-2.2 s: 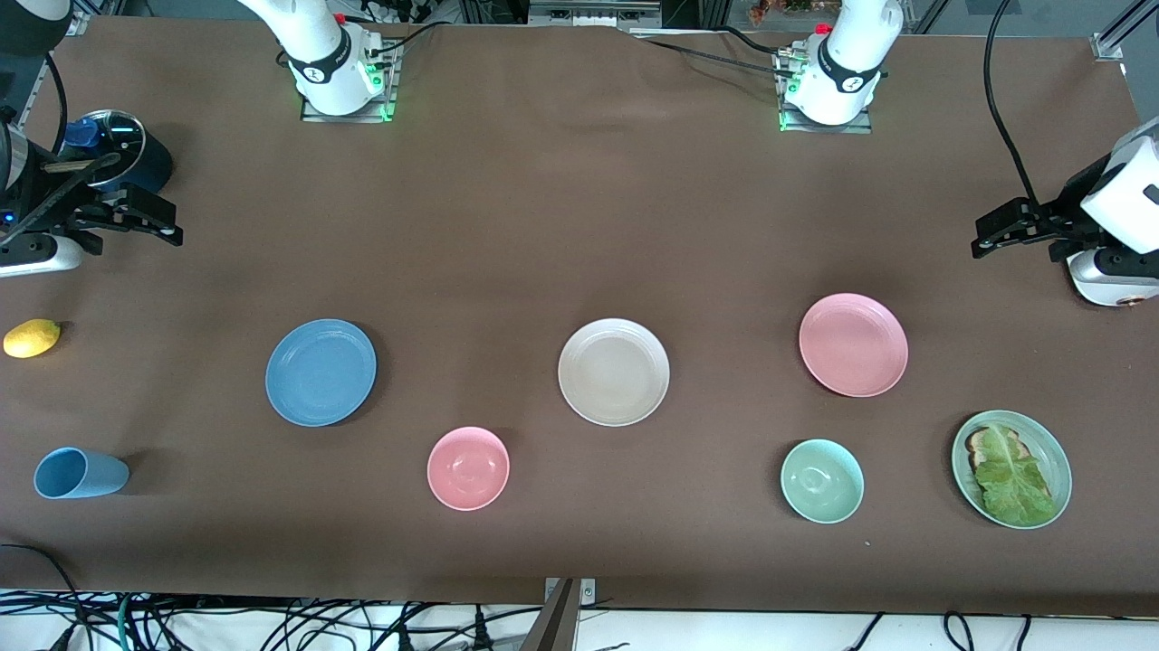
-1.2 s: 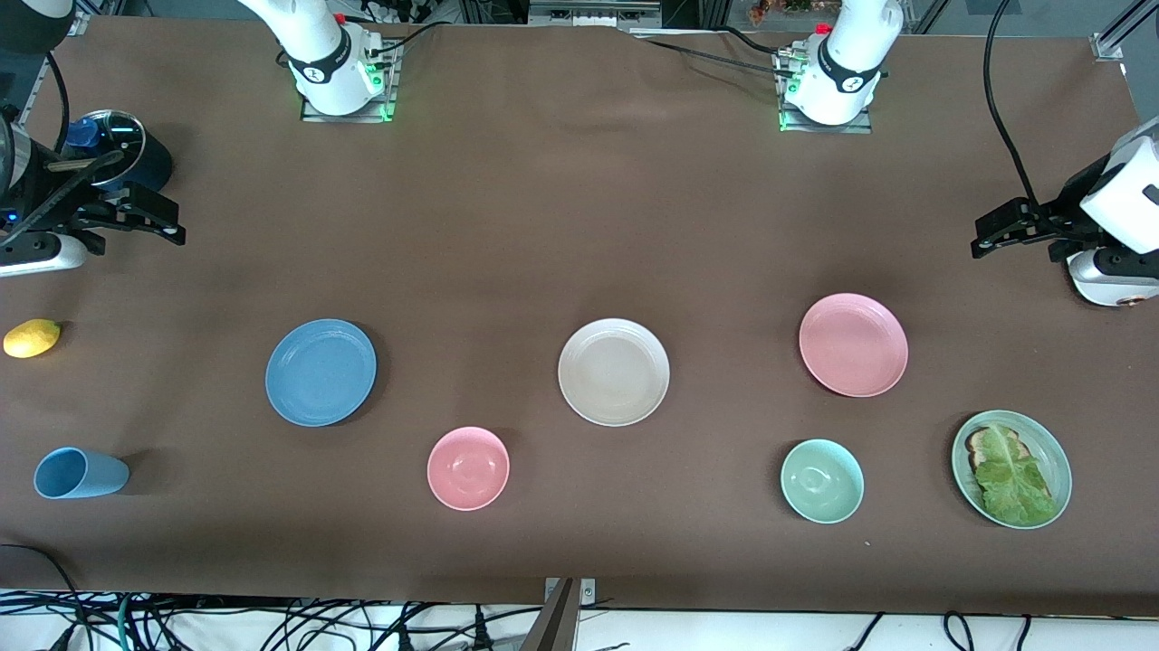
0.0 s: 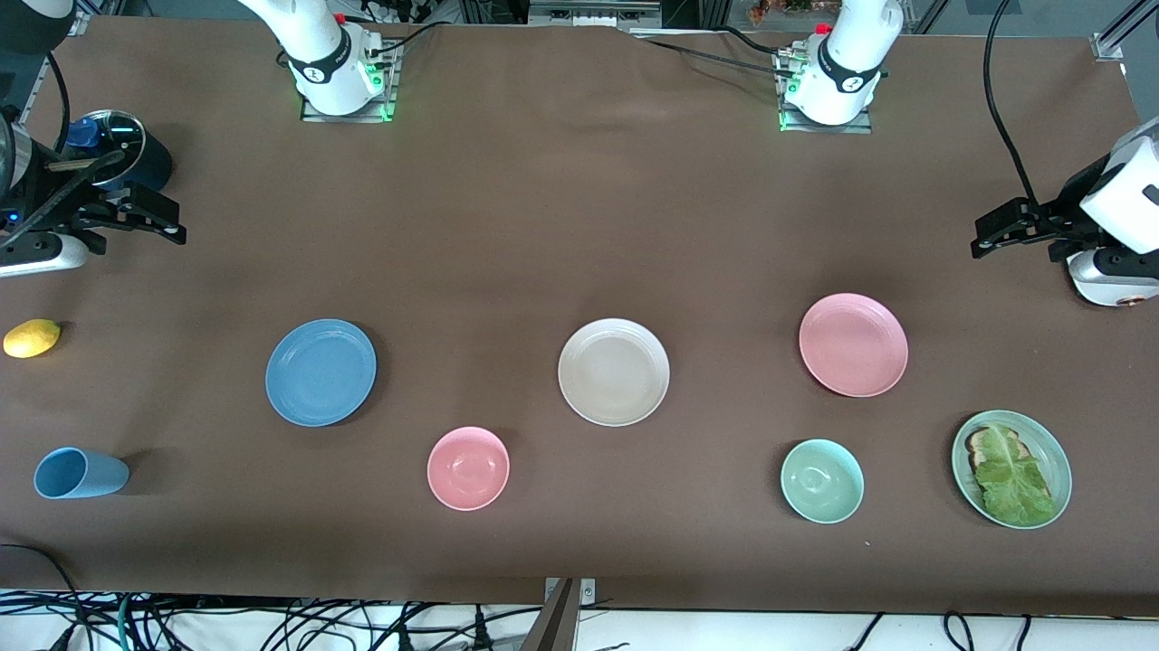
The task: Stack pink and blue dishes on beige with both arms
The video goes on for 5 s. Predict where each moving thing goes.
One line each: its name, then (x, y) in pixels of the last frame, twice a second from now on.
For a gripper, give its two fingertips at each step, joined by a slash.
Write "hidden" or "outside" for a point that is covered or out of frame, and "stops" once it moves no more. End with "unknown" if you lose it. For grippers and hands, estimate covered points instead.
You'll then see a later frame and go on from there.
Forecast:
robot's left gripper: (976, 250)/(1048, 254) (976, 250)/(1048, 254) (976, 250)/(1048, 254) (976, 250)/(1048, 254) (976, 250)/(1048, 254) (974, 252)/(1046, 255) (969, 256)/(1040, 260) (955, 269)/(1022, 272) (928, 293)/(989, 295) (924, 327)/(980, 325) (901, 350)/(951, 348)
robot's right gripper: (106, 247)/(179, 238) (107, 246)/(180, 237) (107, 246)/(180, 237) (110, 248)/(182, 239) (110, 250)/(182, 241) (116, 255)/(187, 246) (118, 256)/(188, 247) (124, 259)/(194, 250) (121, 260)/(191, 252) (121, 268)/(190, 261) (122, 270)/(191, 262)

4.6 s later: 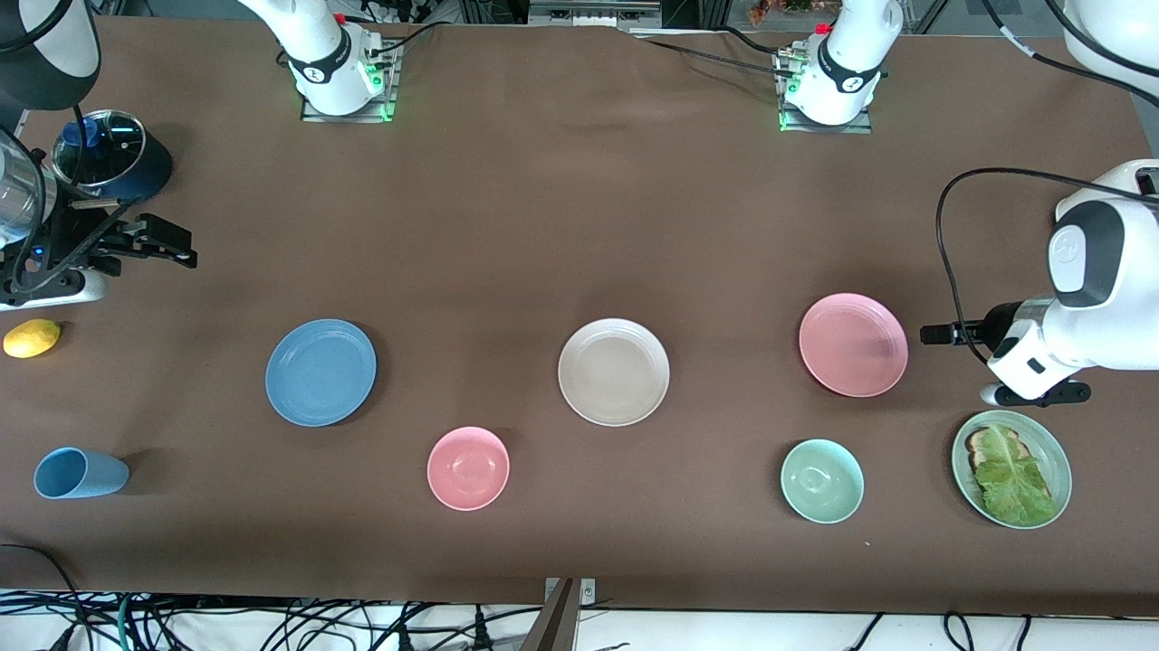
pink plate: (853, 344) (853, 344) (853, 344) (851, 343) (841, 341) (820, 340) (741, 339) (658, 340) (619, 356) (613, 369) (614, 371)
robot's left gripper: (923, 336)/(977, 333) (891, 353)/(939, 351) (882, 338)/(928, 338) (885, 336)/(907, 337) (896, 340)/(900, 340) (873, 334)/(876, 335) (803, 328)/(806, 328) (707, 329)/(710, 329) (664, 345)/(667, 344) (656, 358)/(672, 356) (683, 378)/(730, 367)
robot's right gripper: (121, 269)/(190, 261) (123, 270)/(192, 263) (140, 287)/(207, 281) (143, 303)/(208, 297) (146, 314)/(211, 307) (154, 333)/(215, 326) (172, 367)/(231, 359) (189, 384)/(245, 376) (200, 390)/(255, 382) (217, 397)/(268, 390) (234, 398)/(281, 392)

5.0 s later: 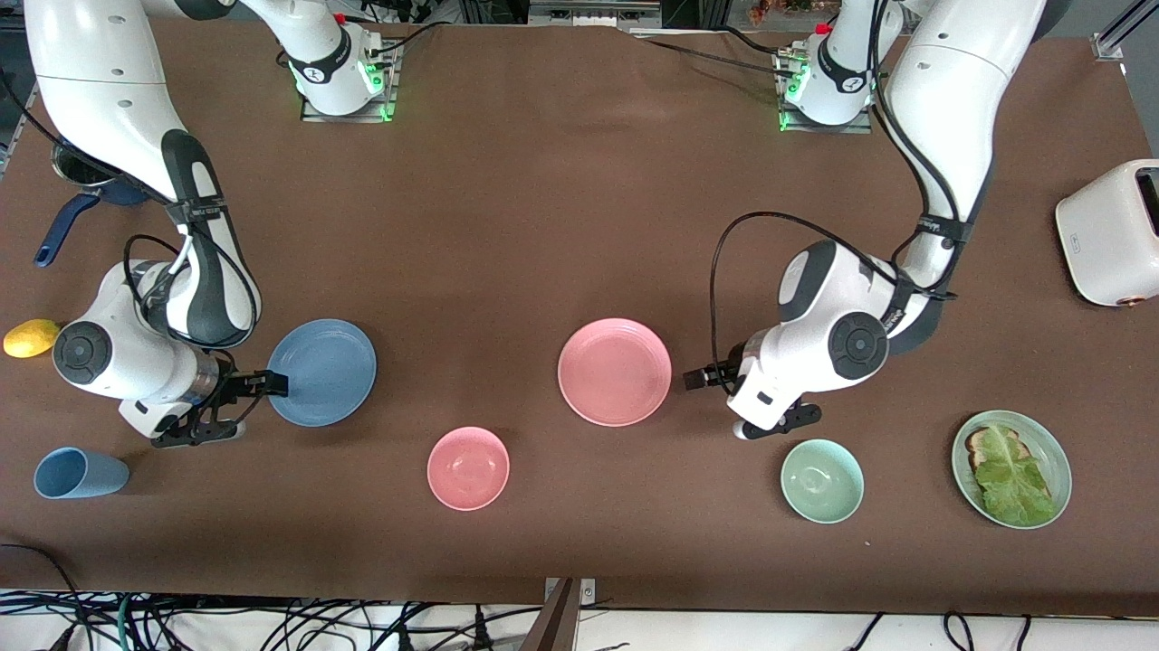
blue plate: (321, 373) (321, 373) (321, 373) (322, 376) (323, 380) (329, 380) (348, 378) (408, 374) (500, 360) (560, 364) (617, 367)
robot's left gripper: (689, 379)/(736, 368) (787, 372)/(836, 366) (865, 362)/(916, 358) (922, 320)/(981, 314) (941, 268)/(1010, 264) (937, 241)/(1009, 241) (937, 239)/(1010, 239) (943, 241)/(1016, 242) (959, 245)/(1031, 244) (967, 253)/(1038, 251) (979, 252)/(1052, 255)
robot's right gripper: (235, 398)/(282, 391) (244, 390)/(288, 384) (253, 387)/(285, 383) (263, 386)/(277, 384) (267, 386)/(270, 386) (270, 384)/(272, 384) (280, 382)/(283, 381) (341, 379)/(344, 378) (439, 357)/(442, 357) (526, 353)/(528, 353) (562, 348)/(564, 349)

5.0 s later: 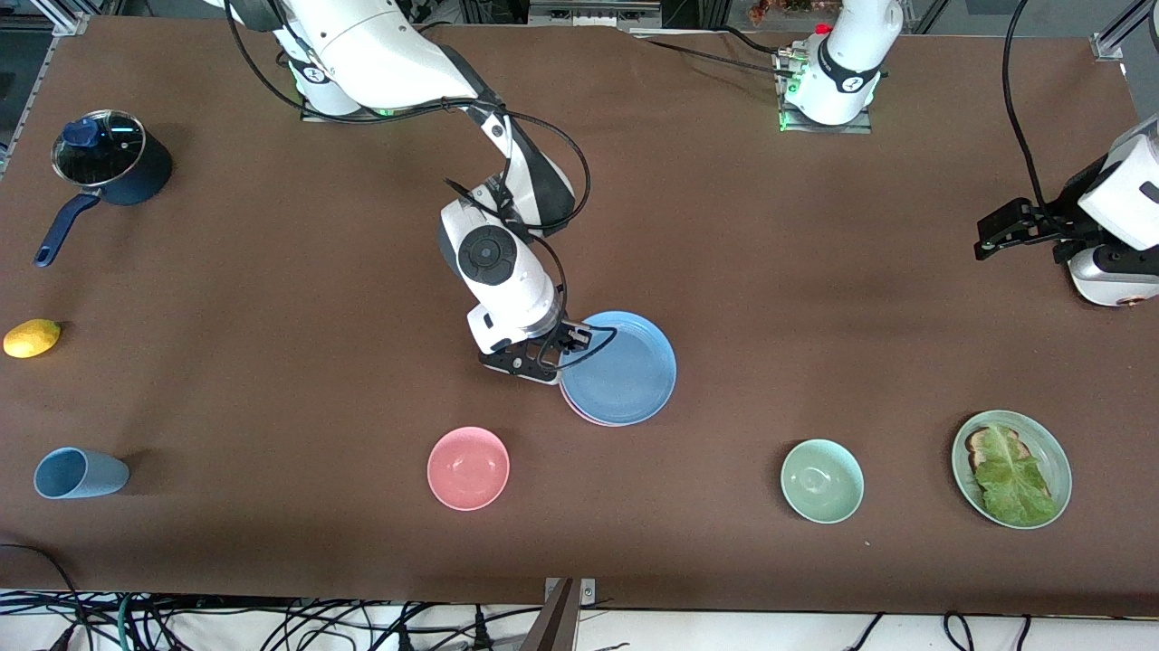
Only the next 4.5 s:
robot's right gripper: (562, 348)/(565, 349) (559, 350)/(561, 351) (561, 351)/(564, 352) (549, 347)/(580, 357) (479, 349)/(530, 362) (296, 326)/(355, 332) (173, 273)/(238, 276) (143, 244)/(212, 244) (138, 240)/(208, 239) (131, 238)/(202, 238)

